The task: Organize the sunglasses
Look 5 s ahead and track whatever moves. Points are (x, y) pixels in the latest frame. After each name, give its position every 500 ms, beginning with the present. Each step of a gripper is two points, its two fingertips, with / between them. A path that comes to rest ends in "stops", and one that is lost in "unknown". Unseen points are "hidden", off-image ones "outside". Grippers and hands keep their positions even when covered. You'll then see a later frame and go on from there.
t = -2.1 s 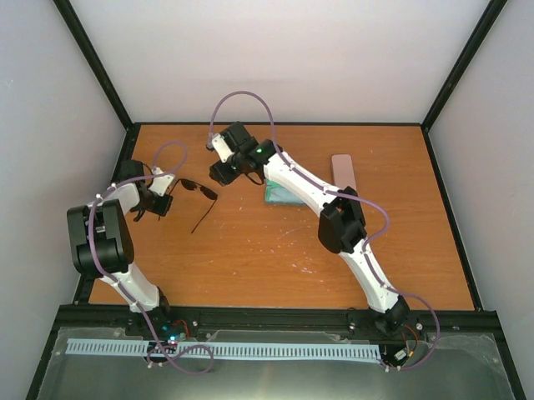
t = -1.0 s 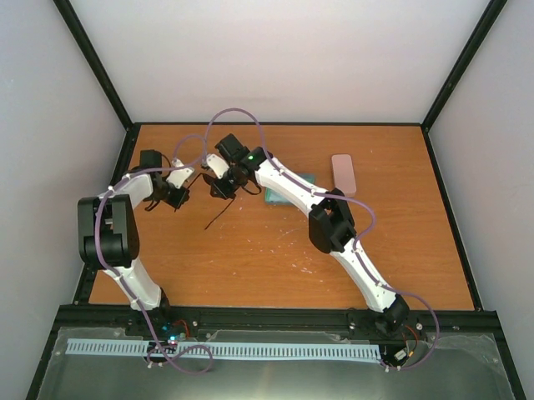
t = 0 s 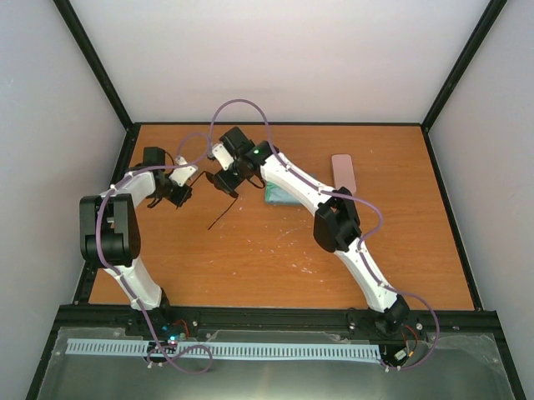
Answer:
dark sunglasses: (214, 193) (218, 193) (222, 191) (222, 191) (227, 193) (242, 190) (253, 176) (270, 156) (261, 147) (267, 157) (278, 167)
left gripper: (187, 198)/(184, 200) (190, 196)/(188, 199) (194, 194)/(192, 197) (196, 194)/(193, 197) (206, 188)/(199, 198) (217, 162)/(211, 172) (228, 138)/(227, 140) (229, 139)/(228, 142) (241, 157)/(240, 160) (242, 140)/(241, 143) (243, 126)/(242, 130)
right gripper: (219, 183)/(224, 187) (223, 184)/(227, 188) (227, 185)/(231, 188) (228, 182)/(232, 185) (233, 184)/(236, 188) (246, 182)/(248, 186) (255, 170)/(257, 174) (274, 153)/(276, 157) (263, 145)/(265, 149) (268, 155)/(270, 159) (276, 166)/(279, 169)

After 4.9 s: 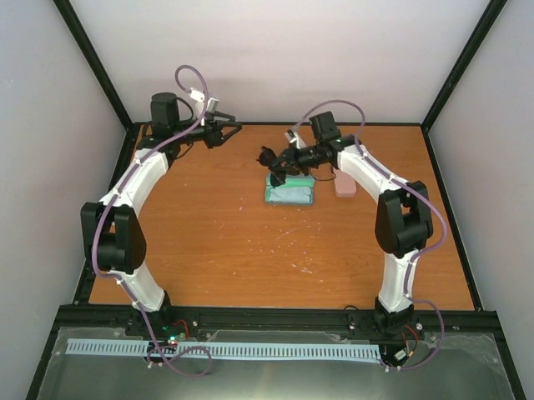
dark sunglasses: (273, 166) (311, 178) (325, 189) (324, 197) (311, 192) (303, 188) (302, 190) (302, 193) stops
gray glasses case with green lining: (290, 189) (290, 189) (290, 189) (290, 190) (299, 192) stops
left gripper: (242, 125)/(241, 128) (246, 136)/(245, 139) (266, 156)/(265, 159) (273, 176)/(270, 180) (284, 193)/(283, 196) (286, 198)/(284, 200) (285, 198)/(284, 201) (285, 198)/(284, 201) (285, 198)/(284, 201) (286, 196)/(284, 199) (286, 190)/(284, 193)
right gripper: (271, 164)/(274, 168) (310, 177)/(311, 182) (323, 188)/(324, 192) (321, 194)/(322, 198) (309, 189)/(309, 194) (302, 185)/(302, 189) (302, 187)/(302, 192) (302, 191)/(303, 196) (305, 188)/(308, 196) (311, 184)/(314, 194) (319, 183)/(319, 190)

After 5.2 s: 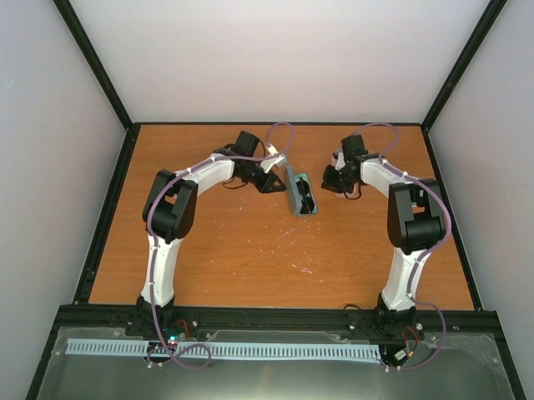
gray glasses case with green lining: (301, 193) (301, 193) (300, 193) (299, 191) (299, 189) (298, 187) (298, 186) (299, 185) (297, 184) (289, 187) (281, 188)
left gripper: (286, 188)/(285, 190) (288, 185)/(286, 188) (288, 185)/(286, 188) (287, 186)/(286, 189) (287, 188)/(285, 190) (287, 188)/(285, 191) (289, 185)/(288, 188) (292, 185)/(291, 187) (290, 182)/(287, 185) (257, 164)/(250, 173) (229, 149)/(217, 163)
right gripper: (323, 182)/(322, 188) (316, 193)/(315, 199) (310, 212)/(309, 219) (311, 204)/(310, 210) (312, 196)/(311, 201) (313, 188)/(312, 193) (313, 183)/(313, 190) (311, 185)/(311, 191) (312, 185)/(312, 192) (322, 175)/(320, 185) (330, 166)/(328, 180)

